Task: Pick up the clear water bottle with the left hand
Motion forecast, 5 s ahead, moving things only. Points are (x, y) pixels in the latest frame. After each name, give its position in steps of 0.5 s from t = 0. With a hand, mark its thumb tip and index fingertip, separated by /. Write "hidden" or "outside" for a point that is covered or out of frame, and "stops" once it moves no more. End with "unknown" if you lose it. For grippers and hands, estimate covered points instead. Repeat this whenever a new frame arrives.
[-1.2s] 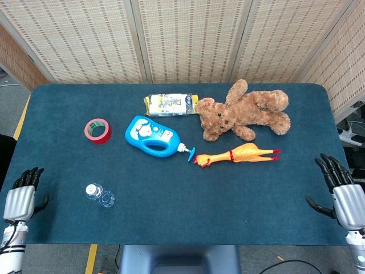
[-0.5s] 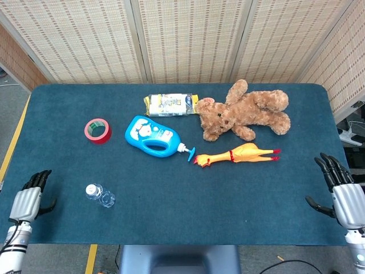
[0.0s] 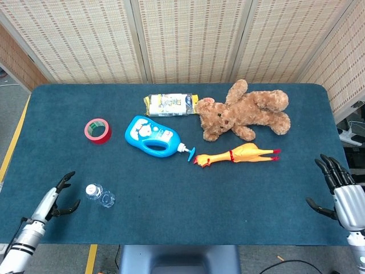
clear water bottle: (101, 196) (101, 196) (101, 195) (98, 191) (90, 177) (92, 166) (85, 161) (81, 161) (90, 162) (84, 152) (85, 154)
left robot hand: (79, 200)/(75, 172) (96, 210)/(97, 180) (103, 200)/(104, 179) (103, 191)/(105, 180) (98, 175)/(98, 167) (96, 163)/(98, 155) (88, 159)/(88, 149) (88, 160)/(87, 148) (90, 157)/(92, 150) (89, 148)/(89, 138) (93, 151)/(90, 140)
right robot hand: (307, 199)/(315, 160) (305, 199)/(313, 161) (305, 199)/(312, 161) (304, 199)/(310, 161) (303, 200)/(309, 161) stops

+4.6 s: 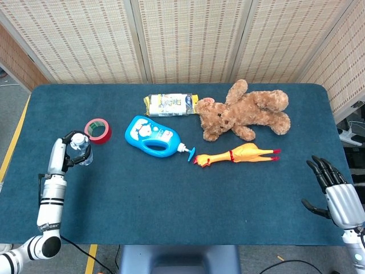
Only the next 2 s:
clear water bottle: (82, 149) (86, 156) (86, 159) (89, 163) (90, 165)
left robot hand: (90, 146)/(88, 135) (94, 152)/(91, 141) (94, 155)/(92, 145) (96, 160)/(88, 143) (98, 163)/(85, 138)

